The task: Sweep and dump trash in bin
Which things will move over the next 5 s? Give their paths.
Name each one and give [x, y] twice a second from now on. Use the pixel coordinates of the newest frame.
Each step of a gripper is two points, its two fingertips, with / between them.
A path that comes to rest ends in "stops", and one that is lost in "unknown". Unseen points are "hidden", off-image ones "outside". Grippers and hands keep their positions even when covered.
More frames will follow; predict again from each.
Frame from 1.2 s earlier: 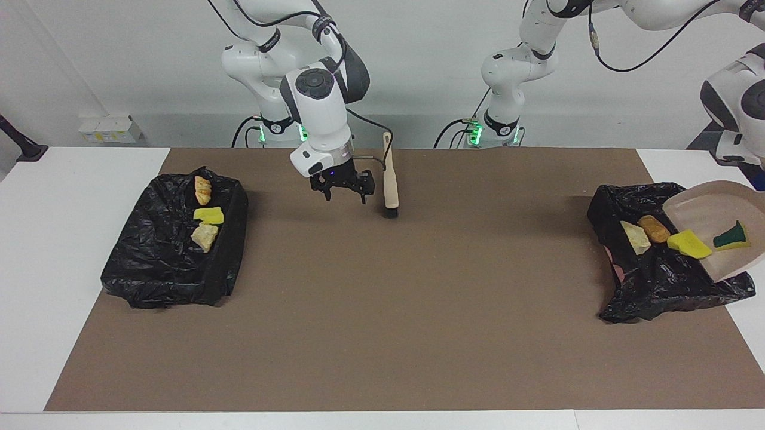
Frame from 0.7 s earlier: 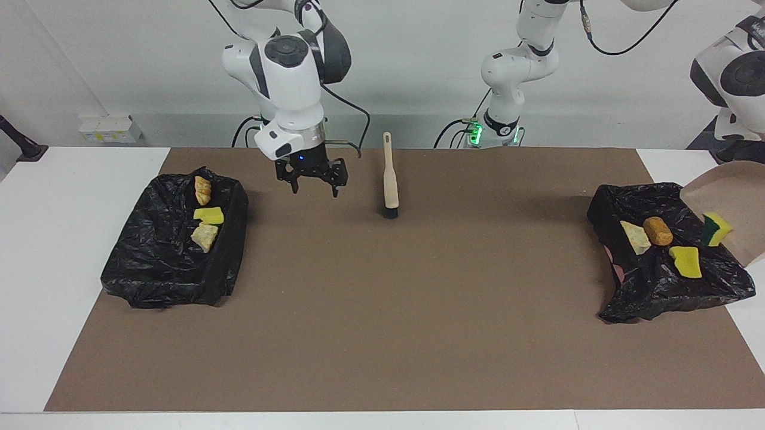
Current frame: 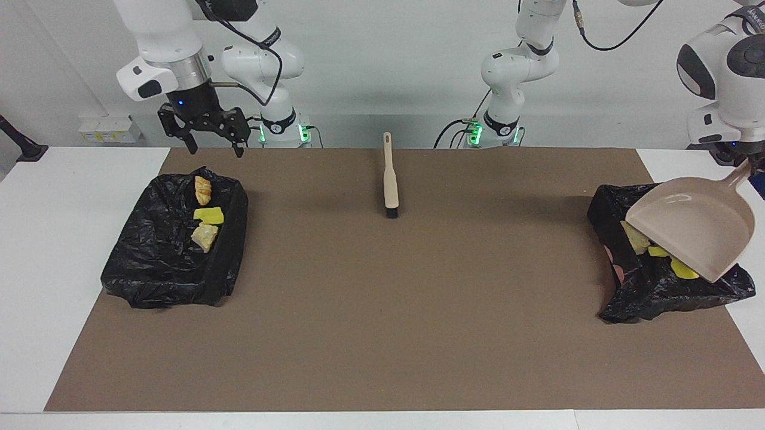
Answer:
beige dustpan: [696, 225] [641, 247] [570, 259] [479, 262] [415, 278] [399, 282] stops
robot's left gripper: [744, 162]/[759, 169] [662, 187]/[677, 192] [564, 199]/[578, 200] [470, 200]/[482, 201] [402, 228]/[413, 229] [391, 229]/[407, 230] [411, 230]/[445, 228] [499, 224]/[537, 225] [561, 215]/[600, 219] [600, 193]/[640, 197] [595, 157]/[635, 161]
robot's right gripper: [197, 153]/[240, 156] [176, 141]/[221, 142] [169, 140]/[213, 142] stops

